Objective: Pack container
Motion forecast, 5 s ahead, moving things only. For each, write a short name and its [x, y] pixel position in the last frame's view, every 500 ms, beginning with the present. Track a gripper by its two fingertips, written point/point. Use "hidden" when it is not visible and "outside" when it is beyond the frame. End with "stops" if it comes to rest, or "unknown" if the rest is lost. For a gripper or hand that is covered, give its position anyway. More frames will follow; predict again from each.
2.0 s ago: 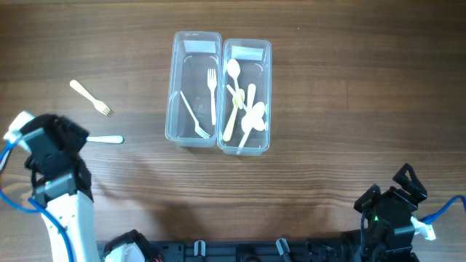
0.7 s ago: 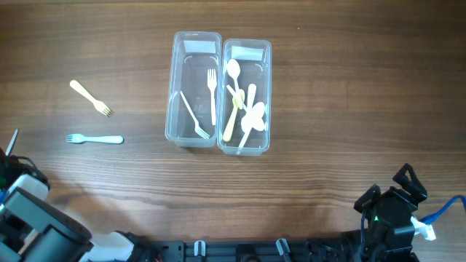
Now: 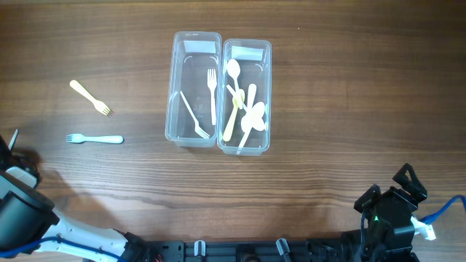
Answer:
white plastic fork: [7, 154] [7, 154] [7, 154] [7, 154] [7, 154] [7, 154] [11, 152] [42, 145] [49, 143] stops
left gripper: [1, 137]/[12, 151] [3, 126]/[20, 146] [2, 120]/[16, 126] outside outside outside [0, 167]/[9, 176] [22, 122]/[36, 149] [43, 108]/[62, 130] [57, 103]/[79, 117] [50, 114]/[70, 128]

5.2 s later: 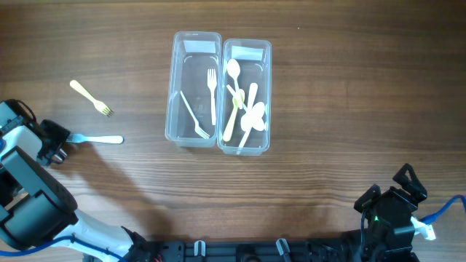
white plastic fork: [49, 143] hidden [174, 57] [198, 88] [205, 95] stops
light blue plastic fork: [95, 139] [95, 139] [95, 139] [95, 139] [95, 139] [95, 139] [95, 139] [95, 138] [99, 138] [100, 146] [99, 152]
left gripper: [48, 122]/[67, 135] [15, 99]/[39, 112] [150, 84]/[154, 91] [171, 66]/[185, 75] [112, 76]/[133, 78] [94, 105]/[103, 116] [101, 120]/[98, 143] [109, 121]/[105, 143] [113, 125]/[110, 143] [105, 138]/[102, 151] [93, 129]/[96, 140]

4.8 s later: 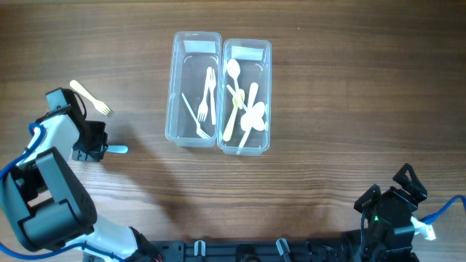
white plastic fork: [205, 95] [205, 95] [205, 95] [205, 95] [205, 95] [205, 95] [205, 95] [205, 87] [206, 82] stops
light blue plastic fork: [100, 148] [99, 157] [98, 160] [99, 157] [99, 134] [99, 100] [165, 83] [187, 98] [191, 111] stops
left gripper: [104, 140]/[102, 153] [77, 113]/[87, 120] [104, 126]/[105, 141] [124, 144]/[119, 161] [116, 132]/[116, 141] [108, 109]/[114, 111] [169, 100]/[170, 106] [144, 93]/[155, 108] [106, 86]/[126, 106] [90, 80]/[106, 97] [92, 89]/[98, 103]

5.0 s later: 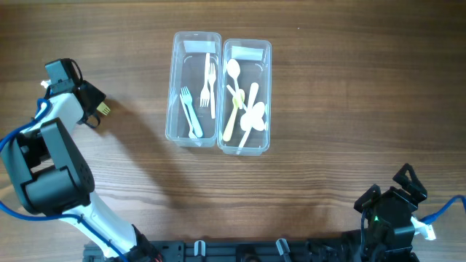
yellow plastic fork: [90, 98] [87, 99] [84, 90] [127, 93] [170, 96] [196, 98] stops
left gripper: [92, 89]/[98, 103] [92, 93]/[95, 103] [87, 79]/[92, 87] [89, 67]/[99, 83] [91, 56]/[106, 78] [92, 49]/[111, 76] [92, 49]/[111, 76] [90, 50]/[110, 79] [96, 81]/[127, 103] [108, 131]/[154, 135] [111, 133]/[157, 137]

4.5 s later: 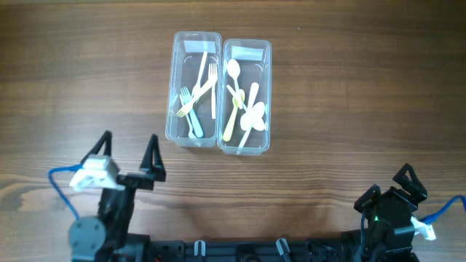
right gripper: [375, 185]/[407, 164] [375, 185]/[407, 164] [375, 185]/[407, 164] [376, 181]/[409, 161] [387, 129]/[416, 140] [305, 153]/[347, 132] [317, 144]/[360, 132] [330, 136]/[373, 132] [337, 131]/[381, 132] stops

